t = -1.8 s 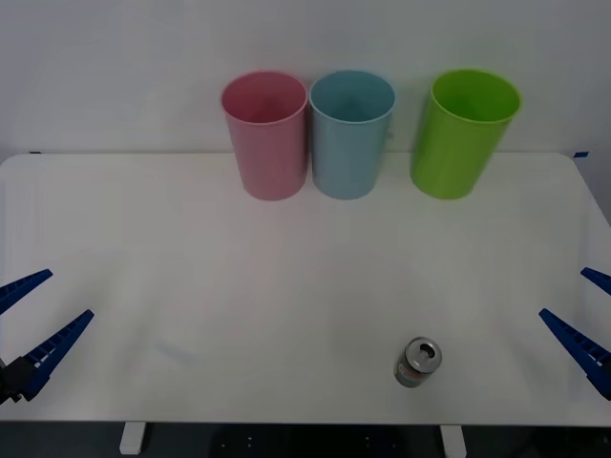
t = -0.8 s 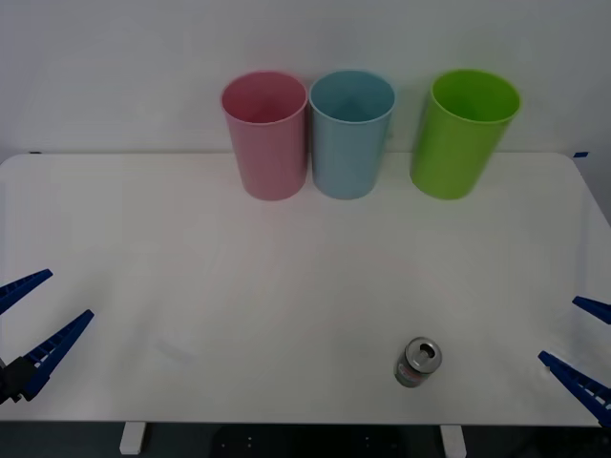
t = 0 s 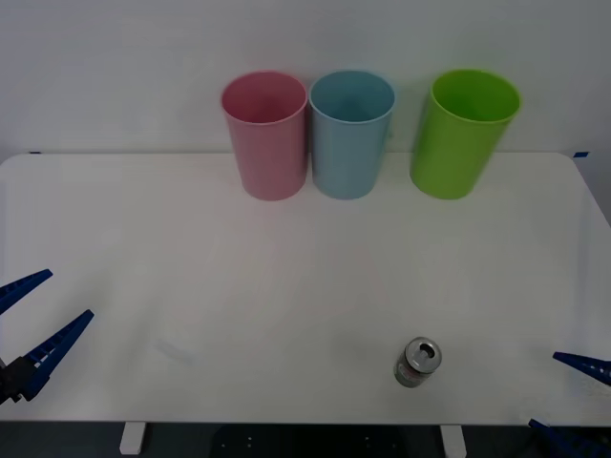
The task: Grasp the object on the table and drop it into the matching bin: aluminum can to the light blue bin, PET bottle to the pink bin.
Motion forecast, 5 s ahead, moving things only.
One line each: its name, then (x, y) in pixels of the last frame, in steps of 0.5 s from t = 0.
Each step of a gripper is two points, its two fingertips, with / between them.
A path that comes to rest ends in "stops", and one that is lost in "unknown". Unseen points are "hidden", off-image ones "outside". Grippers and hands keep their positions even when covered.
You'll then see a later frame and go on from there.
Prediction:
Pepsi can: (417, 363) (417, 363) (417, 363) (417, 363) (417, 363) (418, 362) (418, 361) (416, 358) (423, 347) (449, 329) (484, 291)
robot's right gripper: (532, 423)/(553, 360) (501, 425)/(523, 363) (460, 413)/(484, 356) (431, 403)/(457, 349) (405, 394)/(433, 342) (386, 385)/(414, 335) (382, 376)/(407, 334) (393, 356)/(397, 351) (402, 344)/(404, 341) (426, 324)/(428, 321) (459, 289)/(461, 286)

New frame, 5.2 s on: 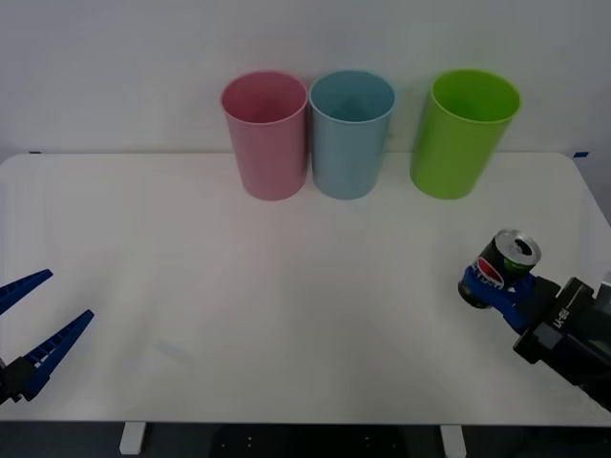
Pepsi can: (498, 269) (492, 191) (459, 138) (429, 97) (401, 65) (378, 56) (355, 46) (350, 45) hidden hidden hidden
robot's right gripper: (472, 260)/(474, 257) (465, 181)/(468, 179) (432, 129)/(435, 127) (405, 92)/(408, 90) (377, 58)/(380, 57) (352, 51)/(355, 50) (339, 43)/(342, 43) (336, 44)/(344, 43) (315, 48)/(363, 36) (320, 54)/(368, 40) (347, 79)/(394, 58)

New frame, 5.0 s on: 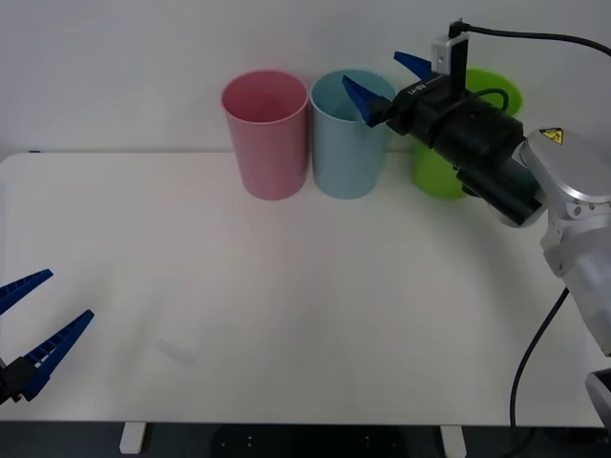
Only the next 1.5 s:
robot's right gripper: (347, 79)/(394, 58) (386, 137)/(431, 107) (430, 201)/(474, 158) (476, 271)/(514, 219)

